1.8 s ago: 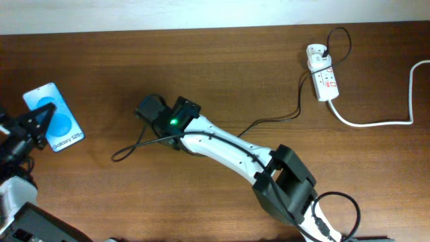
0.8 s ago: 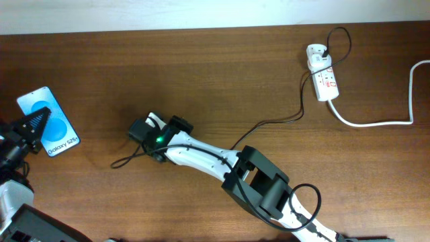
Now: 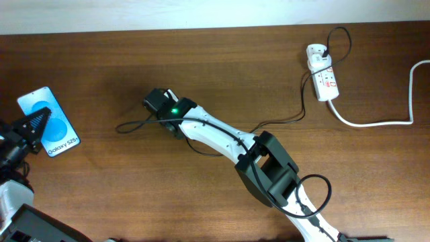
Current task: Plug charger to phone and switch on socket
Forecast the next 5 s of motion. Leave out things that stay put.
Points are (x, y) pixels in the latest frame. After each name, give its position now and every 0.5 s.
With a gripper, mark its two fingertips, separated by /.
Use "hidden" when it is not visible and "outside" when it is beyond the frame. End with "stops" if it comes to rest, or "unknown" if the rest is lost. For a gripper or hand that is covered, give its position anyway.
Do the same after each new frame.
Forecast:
blue Galaxy phone: (48, 122) (48, 122) (48, 122) (63, 117) (80, 112) (111, 101) (157, 77) (165, 72) stops
black charger cable: (279, 122) (279, 122) (279, 122) (284, 122) (295, 122) (314, 128) (283, 127) (272, 121) stops
robot's left gripper: (50, 111)/(49, 110) (50, 111)/(50, 110) (50, 111)/(50, 110) (51, 111)/(51, 111) (79, 102)/(79, 101) (117, 92)/(116, 92) (161, 62)/(161, 62) (165, 61)/(165, 60) stops
robot's right gripper: (183, 123)/(193, 113) (180, 127)/(190, 116) (184, 126)/(189, 121) (180, 112)/(181, 112) (211, 119)/(211, 119) (238, 142)/(238, 142) (193, 136)/(193, 136) (189, 123)/(190, 123) (185, 120)/(186, 119) stops

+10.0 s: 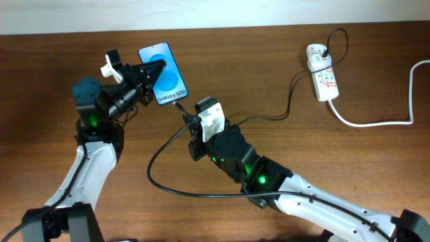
robot's left gripper: (165, 63)/(165, 62) (165, 62)/(165, 62) (173, 62)/(173, 62) (164, 68)/(164, 68) (165, 67)/(165, 67) (171, 67)/(171, 67) (171, 67)/(171, 67) (171, 67)/(171, 67) (171, 67)/(171, 67) (165, 65)/(165, 65) (166, 66)/(166, 66)
robot's right gripper: (186, 116)/(187, 116) (186, 116)/(186, 116) (182, 119)/(182, 119) (189, 124)/(190, 124) (177, 132)/(178, 132) (178, 129)/(178, 129) stops

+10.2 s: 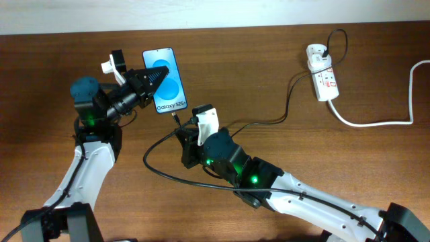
blue Galaxy phone: (165, 80) (166, 80) (168, 80) (171, 82) (178, 86) (184, 88) (191, 83) (190, 79) (187, 73) (173, 76) (200, 108)
black charger cable: (271, 123) (271, 123) (271, 123) (271, 124) (271, 123) (271, 122) (271, 122) (271, 121) (271, 120) (271, 120) (267, 133)
robot's left gripper: (167, 69)/(167, 69) (167, 69)/(167, 69) (170, 69)/(170, 68) (175, 71)/(175, 71) (184, 76)/(185, 75) (191, 79)/(191, 79) (196, 75)/(196, 75) (198, 75)/(198, 75) (192, 63)/(192, 63) (175, 64)/(175, 64) (205, 96)/(205, 96)
robot's right gripper: (178, 130)/(178, 130) (178, 129)/(178, 129) (176, 128)/(176, 128) (177, 131)/(177, 131) (180, 128)/(181, 128) (183, 131)/(183, 131) (186, 125)/(186, 125) (188, 126)/(188, 126) (186, 119)/(191, 118) (183, 120)/(208, 112) (260, 153)/(295, 143)

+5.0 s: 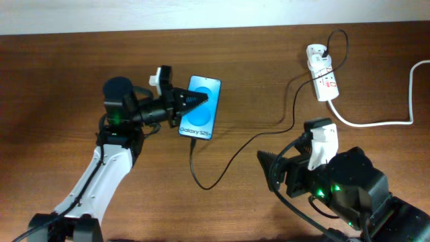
blue Galaxy phone: (200, 108) (191, 116) (188, 124) (185, 133) stops
robot's left gripper: (205, 96)/(205, 96) (194, 107)/(195, 106) (181, 128)/(185, 125) (169, 136)/(186, 123) (153, 154)/(179, 140) (102, 191)/(140, 179) (104, 205)/(141, 194) (105, 221)/(145, 219) (104, 228)/(143, 227) (69, 199)/(115, 198) (102, 154)/(140, 151)
robot's right gripper: (260, 153)/(295, 143) (264, 177)/(300, 171) (252, 180)/(287, 174) (252, 179)/(287, 174) (246, 171)/(281, 166) (248, 171)/(283, 166) (248, 171)/(283, 166) (250, 171)/(285, 163) (246, 174)/(272, 167) (278, 188)/(306, 180) (299, 212)/(336, 199)

